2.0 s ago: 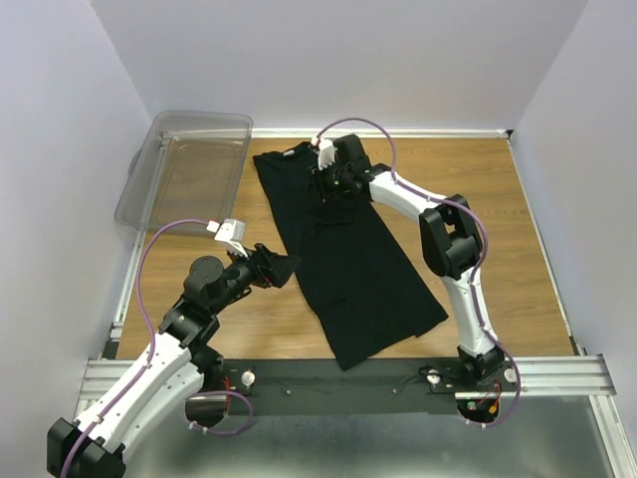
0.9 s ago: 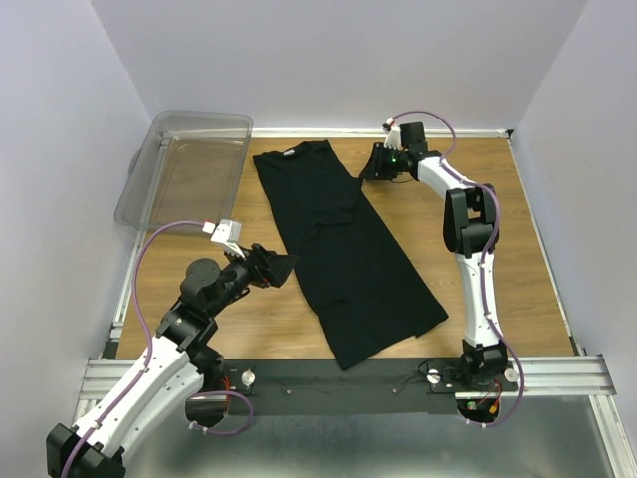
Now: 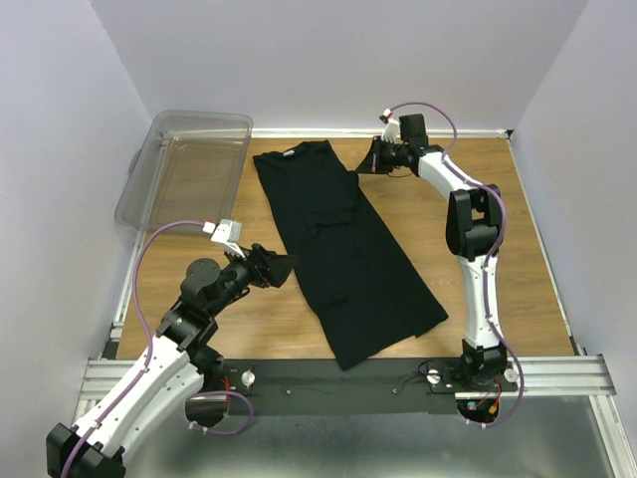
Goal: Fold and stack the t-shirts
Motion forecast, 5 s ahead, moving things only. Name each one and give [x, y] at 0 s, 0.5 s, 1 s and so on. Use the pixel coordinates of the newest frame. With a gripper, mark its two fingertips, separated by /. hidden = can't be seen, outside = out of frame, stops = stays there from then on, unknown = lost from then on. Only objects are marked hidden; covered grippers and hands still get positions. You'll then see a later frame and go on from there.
robot's left gripper: [276, 252]/[298, 255] [276, 251]/[297, 255] [276, 251]/[297, 255] [275, 251]/[297, 254] [276, 247]/[299, 252] [360, 278]/[363, 287] [379, 365]/[383, 376] [369, 366]/[374, 374] [359, 355]/[364, 362] [359, 360]/[359, 360] [359, 354]/[359, 354]
robot's right gripper: [355, 171]/[355, 171] [304, 196]/[304, 196] [304, 206]/[309, 205] [333, 204]/[333, 204] [333, 212]/[339, 211] [393, 257]/[393, 224] [424, 290]/[415, 263] [425, 294]/[415, 268] [426, 300]/[416, 273] [429, 311]/[418, 285] [436, 334]/[423, 310]

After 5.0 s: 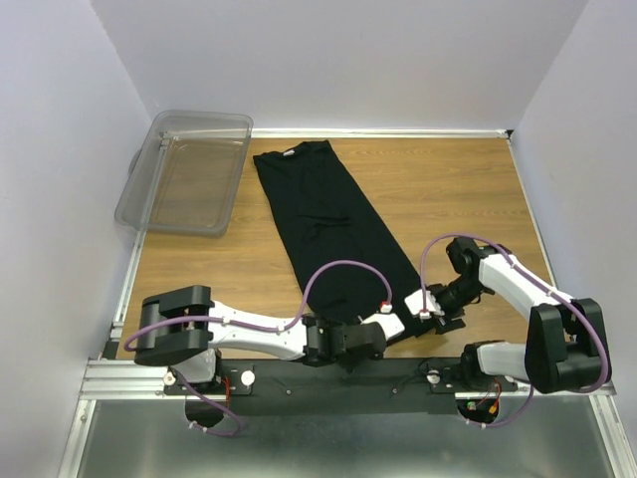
black t-shirt: [346, 255] [346, 255] [346, 255] [344, 254] [341, 249] [335, 235] [330, 219] [328, 216] [329, 217] [329, 219] [337, 241]
robot's left gripper: [359, 354]/[359, 354] [360, 355]/[364, 362] [359, 358]/[362, 362] [360, 358]/[360, 358] [358, 348]/[358, 348] [355, 314]/[355, 314] [310, 245]/[310, 245] [302, 219]/[302, 219] [305, 219]/[305, 219] [341, 249]/[341, 249] [365, 327]/[365, 327]
robot's right gripper: [436, 334]/[423, 310] [434, 329]/[423, 310] [433, 328]/[423, 310] [427, 321]/[425, 316] [422, 310]/[422, 310] [403, 265]/[403, 265] [373, 213]/[373, 213] [363, 205]/[363, 205] [363, 206]/[363, 206] [387, 251]/[387, 251] [416, 295]/[415, 294]

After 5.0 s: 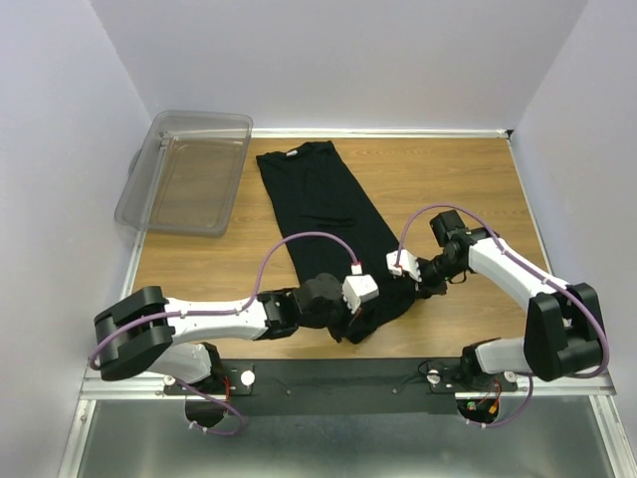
black t-shirt: [337, 241] [342, 249] [345, 253] [345, 253] [345, 253] [349, 252] [352, 252] [349, 255] [346, 256] [346, 255] [340, 241]
robot's left gripper: [365, 328]/[365, 328] [363, 358]/[369, 368] [367, 345]/[379, 364] [357, 347]/[368, 362] [361, 343]/[372, 356] [367, 344]/[375, 353] [373, 353]/[373, 353] [362, 352]/[362, 352] [365, 351]/[365, 351] [369, 352]/[369, 352] [366, 312]/[366, 312]
robot's right gripper: [416, 295]/[415, 294] [425, 307]/[424, 295] [425, 296]/[424, 279] [430, 293]/[431, 277] [428, 294]/[429, 279] [428, 296]/[429, 280] [430, 300]/[429, 284] [444, 319]/[438, 304] [442, 331]/[432, 316] [436, 321]/[435, 319] [416, 283]/[416, 283]

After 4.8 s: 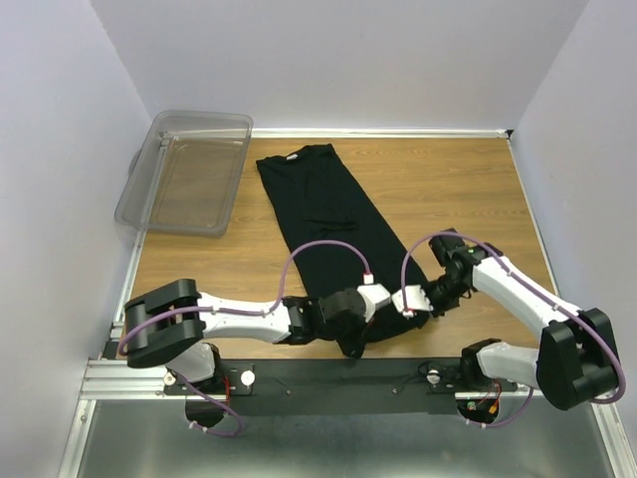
black t-shirt: [342, 249] [335, 229] [331, 219] [329, 216] [326, 210] [322, 204] [321, 199] [320, 196] [318, 196] [323, 199] [366, 226]
robot's left gripper: [367, 340]/[367, 340] [343, 266]/[343, 266] [321, 228]/[321, 228] [312, 218]/[312, 218] [302, 211]/[302, 211] [297, 203]/[297, 203] [284, 194]/[292, 196] [258, 146]/[284, 150] [242, 191]/[278, 200] [270, 204]/[301, 225] [345, 267]/[353, 300]
robot's right gripper: [429, 309]/[429, 309] [388, 233]/[388, 233] [365, 202]/[365, 202] [358, 194]/[358, 194] [355, 180]/[355, 180] [349, 175]/[349, 175] [346, 171]/[351, 165] [352, 181]/[365, 165] [365, 251]/[360, 227] [358, 230]/[358, 229] [433, 283]/[437, 268]

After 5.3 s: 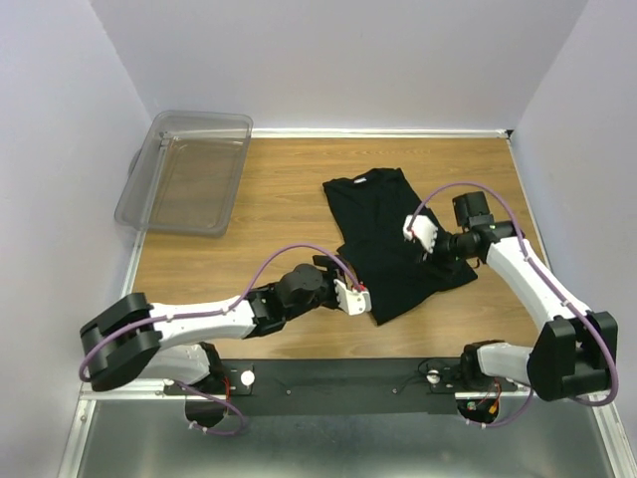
black t-shirt: [396, 244] [396, 244] [396, 244] [395, 242] [393, 240] [391, 238] [390, 238] [390, 233] [391, 225] stops
robot's left gripper: [342, 255]/[347, 282] [342, 250]/[342, 252] [384, 276]/[384, 298] [404, 309]/[404, 332] [404, 312]/[405, 327] [397, 314]/[397, 314] [391, 311]/[391, 311] [383, 318]/[383, 318] [365, 232]/[365, 232] [410, 276]/[417, 294] [428, 272]/[443, 289]
robot's right gripper: [428, 276]/[434, 255] [423, 267]/[431, 250] [448, 280]/[452, 256] [469, 297]/[467, 272] [462, 295]/[458, 273] [461, 294]/[457, 269] [457, 291]/[451, 265] [454, 280]/[454, 280] [434, 203]/[434, 203] [431, 219]/[431, 219] [434, 218]/[434, 218]

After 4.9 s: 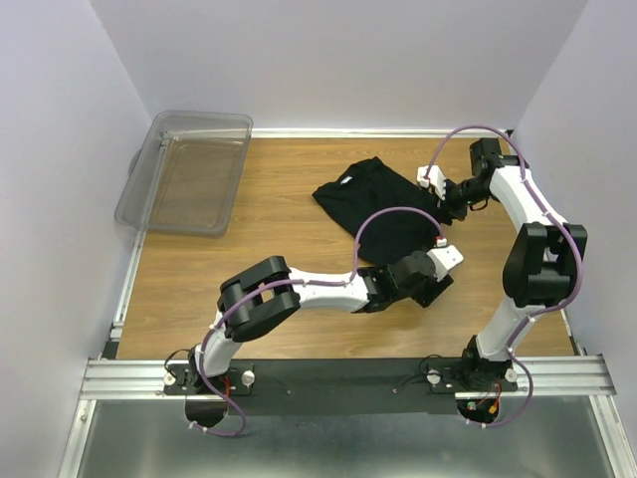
black t-shirt: [388, 223] [391, 225] [387, 221] [379, 213] [372, 200] [366, 187] [360, 173] [347, 157] [346, 149] stops
robot's left gripper: [426, 272]/[441, 289] [435, 292]/[447, 306] [428, 287]/[431, 290] [399, 288]/[399, 288] [368, 242]/[368, 242] [355, 193]/[355, 193] [322, 150]/[322, 150] [307, 123]/[307, 123] [300, 113]/[300, 113] [294, 105]/[302, 105] [273, 109]/[296, 106]
robot's right gripper: [434, 218]/[434, 218] [435, 218]/[435, 218] [434, 220]/[434, 220] [436, 223]/[436, 223] [429, 211]/[429, 211] [410, 172]/[410, 172] [388, 140]/[388, 140] [369, 126]/[369, 126] [373, 120]/[373, 120] [370, 108]/[385, 105] [377, 120]/[399, 116]

